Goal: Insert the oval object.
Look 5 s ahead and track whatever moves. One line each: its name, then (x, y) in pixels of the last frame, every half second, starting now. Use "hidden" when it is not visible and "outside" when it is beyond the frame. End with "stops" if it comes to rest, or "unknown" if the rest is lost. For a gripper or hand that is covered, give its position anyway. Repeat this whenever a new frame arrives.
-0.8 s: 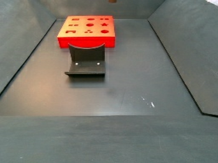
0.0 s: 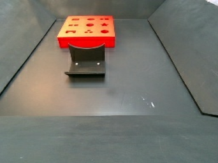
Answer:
brown oval peg: hidden hidden hidden hidden hidden (87, 2) (87, 3) (87, 5) (88, 6) (89, 8) (89, 9)

